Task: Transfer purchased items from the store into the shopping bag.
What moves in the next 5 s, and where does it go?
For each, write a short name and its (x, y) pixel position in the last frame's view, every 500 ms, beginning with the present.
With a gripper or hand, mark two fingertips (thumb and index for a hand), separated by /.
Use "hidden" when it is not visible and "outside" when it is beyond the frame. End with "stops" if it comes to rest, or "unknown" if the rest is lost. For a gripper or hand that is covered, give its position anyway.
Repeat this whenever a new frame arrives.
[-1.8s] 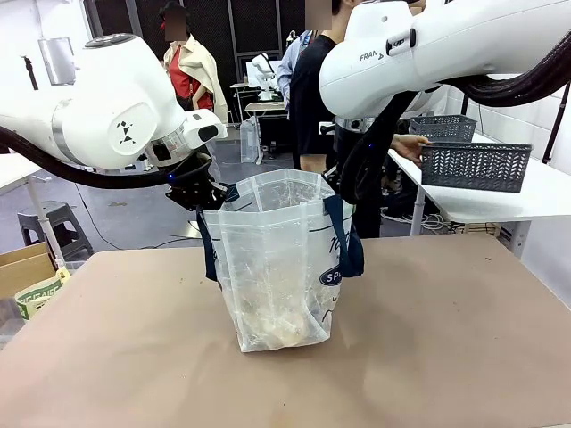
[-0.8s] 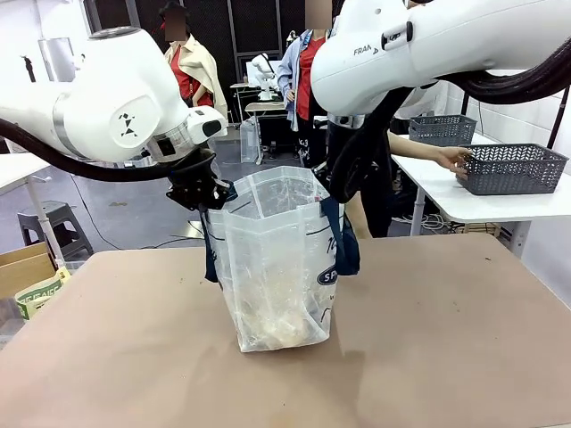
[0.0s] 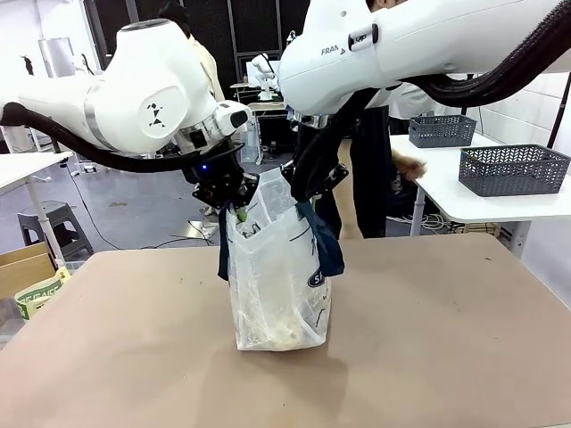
dark gray plastic basket: (443, 131) (443, 131) (443, 131) (443, 131) (442, 132) (442, 136) (456, 146) (467, 150) (477, 151) stops
hand on the left: outside outside outside outside (370, 252)/(379, 261) (367, 248)/(377, 258) (362, 246)/(372, 256) (359, 246)/(368, 256) (356, 247)/(365, 257) (352, 250)/(360, 259) (352, 251)/(361, 260)
hand on the right: (425, 164)/(424, 172) outside outside outside (423, 116)/(426, 123) (431, 127)/(429, 134) (443, 137)/(441, 145) (453, 142)/(449, 150) (461, 143)/(456, 152) outside outside
robot's left gripper: (242, 220)/(242, 220) (244, 220)/(243, 220) (246, 222)/(245, 223) (261, 230)/(261, 230) (264, 224)/(263, 224) (270, 222)/(269, 222) (272, 222)/(271, 222) (275, 221)/(275, 221) (284, 218)/(273, 220) (294, 207)/(266, 216) (293, 193)/(255, 205)
robot's right gripper: (309, 210)/(308, 210) (308, 209)/(308, 209) (307, 210)/(306, 210) (305, 212)/(304, 212) (301, 212)/(300, 211) (297, 210)/(296, 210) (292, 208)/(291, 208) (289, 206)/(288, 206) stops

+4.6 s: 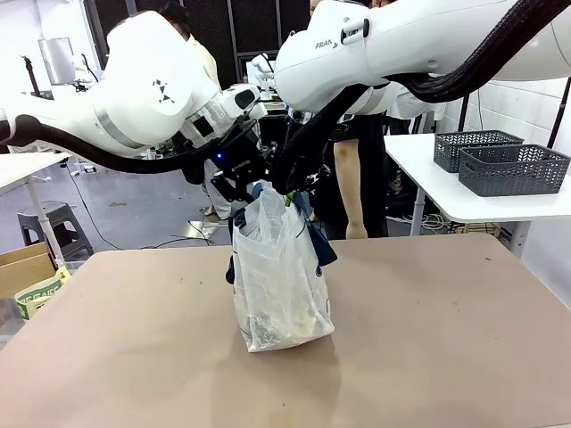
hand on the left: (351, 251)/(360, 259) (352, 252)/(361, 260) (353, 252)/(362, 261) (355, 252)/(364, 261) (358, 247)/(367, 257) (369, 250)/(377, 260) outside outside outside outside outside
robot's left gripper: (294, 202)/(263, 212) (294, 195)/(256, 207) (300, 204)/(261, 215) (296, 216)/(257, 221) (291, 223)/(254, 224) (282, 226)/(264, 226) (271, 223)/(270, 223) stops
robot's right gripper: (288, 205)/(287, 205) (287, 206)/(287, 206) (286, 207)/(285, 207) (285, 207)/(284, 207) (284, 207)/(284, 206) (285, 206)/(284, 206) (283, 204)/(283, 204) (283, 204)/(282, 204) (301, 197)/(280, 189) (337, 194)/(301, 179) (380, 188)/(349, 187)

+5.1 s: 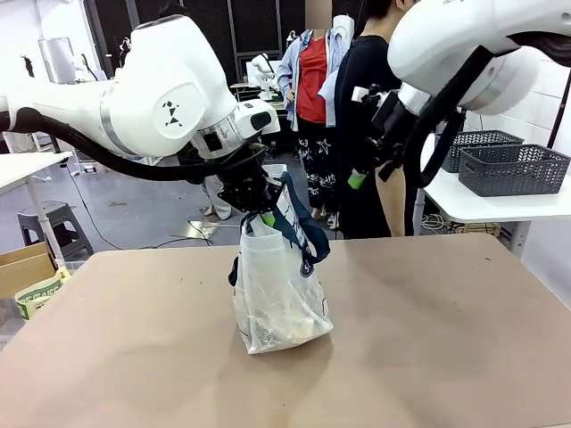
translucent shopping bag with navy handles: (280, 264) (280, 264) (280, 264) (280, 264) (273, 258) (243, 236) (196, 222) (156, 232) (139, 243) (131, 253) (112, 251)
robot's left gripper: (271, 225)/(270, 225) (271, 225)/(270, 225) (271, 225)/(270, 225) (271, 225)/(270, 225) (268, 217)/(267, 217) (235, 178)/(234, 178) (183, 171)/(182, 171) (145, 188)/(145, 188) (129, 195)/(128, 195) (127, 204)/(127, 204) (101, 209)/(100, 209)
robot's right gripper: (382, 183)/(352, 186) (375, 171)/(351, 180) stops

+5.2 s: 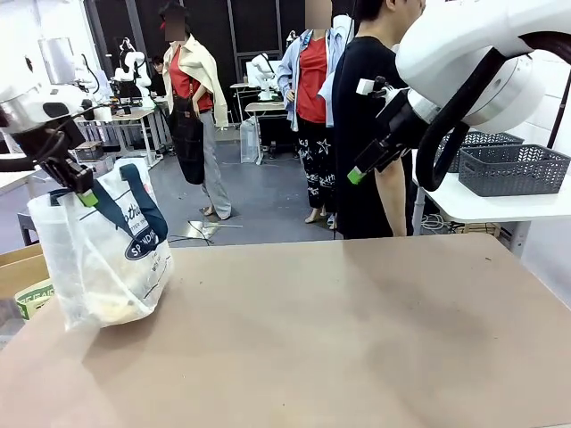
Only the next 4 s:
translucent shopping bag with navy handles: (104, 246) (92, 254) (90, 258) (88, 262) stops
robot's left gripper: (93, 205)/(93, 205) (74, 214)/(74, 214) (74, 218)/(74, 217) (78, 220)/(72, 216) (84, 217)/(67, 207) (81, 209)/(58, 195) (86, 192)/(67, 175) (132, 176)/(128, 160) (160, 183)/(168, 168)

